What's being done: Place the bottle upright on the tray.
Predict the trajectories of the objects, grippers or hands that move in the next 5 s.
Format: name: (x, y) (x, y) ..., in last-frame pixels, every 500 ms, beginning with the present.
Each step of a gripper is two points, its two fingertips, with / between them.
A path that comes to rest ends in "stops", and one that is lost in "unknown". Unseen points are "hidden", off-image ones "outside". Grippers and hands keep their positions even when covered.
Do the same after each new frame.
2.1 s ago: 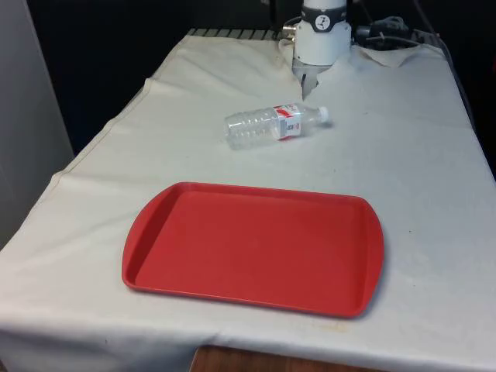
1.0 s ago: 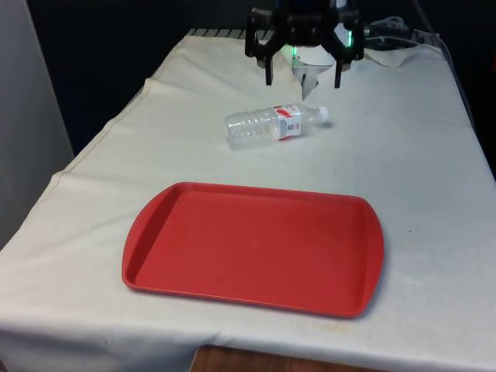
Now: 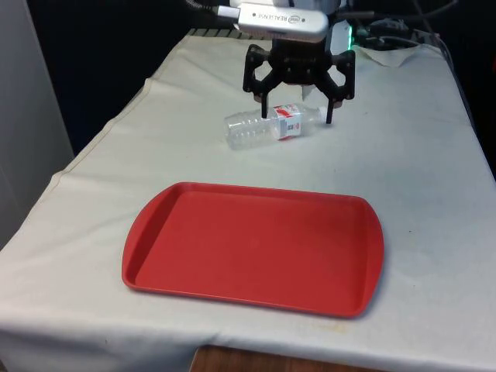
black two-finger gripper: (264, 118)/(329, 123) (261, 117)/(326, 123) (261, 114)/(324, 121) (264, 112)/(326, 117) (267, 109)/(327, 114) (268, 100)/(325, 104) (265, 91)/(320, 93) (262, 86)/(315, 87) (258, 83)/(310, 82) (255, 83)/(304, 80) (251, 84)/(298, 79)

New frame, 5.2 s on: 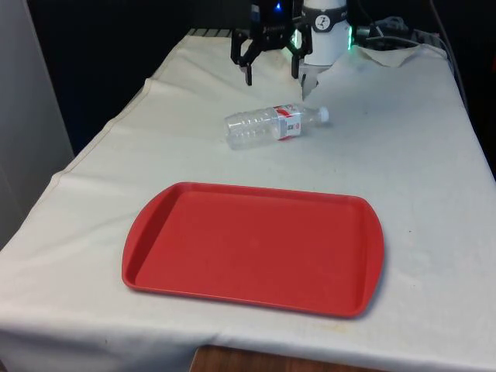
black two-finger gripper: (250, 84)/(295, 78) (243, 87)/(288, 77) (242, 88)/(284, 77) (241, 89)/(280, 77) (242, 91)/(277, 77) (245, 94)/(276, 78) (247, 96)/(274, 78) (250, 97)/(272, 77) (256, 97)/(275, 77) (260, 97)/(275, 77) (262, 97)/(272, 77)

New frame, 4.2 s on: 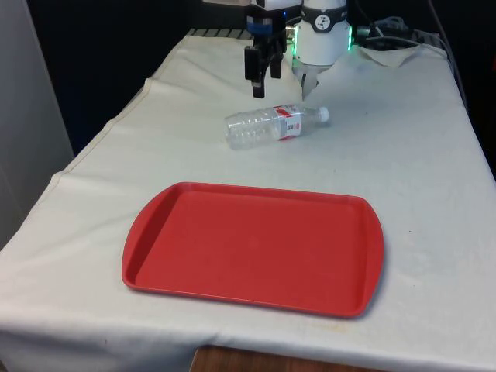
black two-finger gripper: (259, 98)/(276, 77) (261, 97)/(274, 77) (262, 97)/(271, 77) (264, 97)/(269, 77) (265, 98)/(265, 78) (264, 98)/(259, 78) (262, 98)/(253, 78) (261, 99)/(249, 78) (261, 100)/(248, 79) (271, 103)/(256, 81) (282, 105)/(265, 83)

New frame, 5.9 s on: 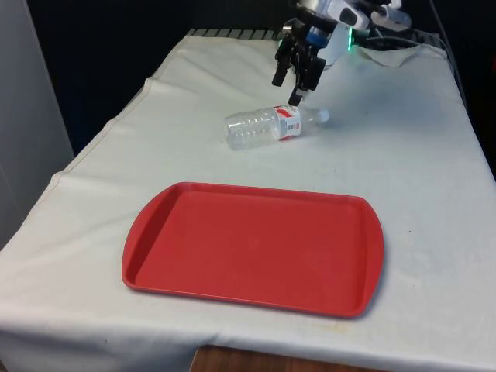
black two-finger gripper: (293, 105)/(276, 85) (298, 105)/(282, 87) (301, 105)/(284, 87) (303, 106)/(284, 88) (306, 107)/(285, 90) (305, 110)/(284, 93) (298, 120)/(277, 101) (293, 122)/(273, 104) (288, 125)/(269, 106) (287, 127)/(268, 108) (288, 129)/(269, 110)

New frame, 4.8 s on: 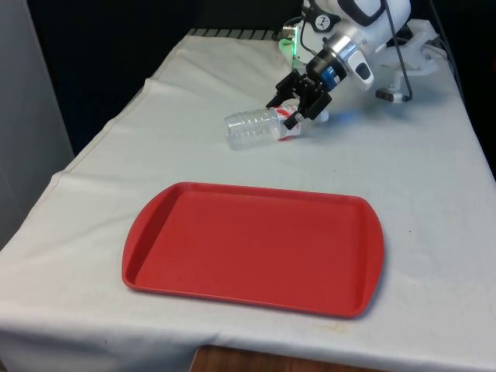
clear plastic water bottle: (274, 126) (274, 126) (268, 118) (262, 111) (254, 101) (244, 89) (238, 84) (235, 83) (234, 82) (232, 82) (228, 85)
black two-finger gripper: (287, 128)/(268, 109) (289, 132)/(271, 112) (281, 124)/(265, 104) (273, 116)/(259, 97) (264, 105)/(251, 88) (254, 94)/(244, 77) (248, 88)/(240, 73) (245, 86)/(241, 74) (243, 86)/(241, 76) (240, 86)/(242, 78) (236, 87)/(243, 80)

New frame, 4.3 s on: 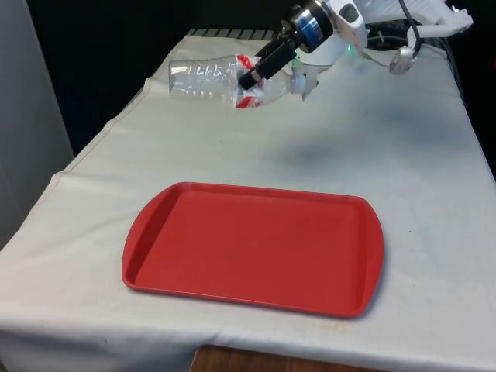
clear plastic water bottle: (233, 81) (230, 84) (226, 87) (222, 89) (221, 93) (219, 98) (219, 102) (221, 107) (224, 109) (228, 110) (232, 111)
black two-finger gripper: (242, 85)/(242, 77) (238, 87)/(243, 79) (234, 88)/(243, 81) (229, 90)/(244, 84) (226, 93)/(249, 89) (223, 97)/(255, 94) (222, 100)/(258, 101) (222, 103)/(261, 108) (225, 104)/(266, 112) (228, 104)/(271, 115) (230, 105)/(277, 118)

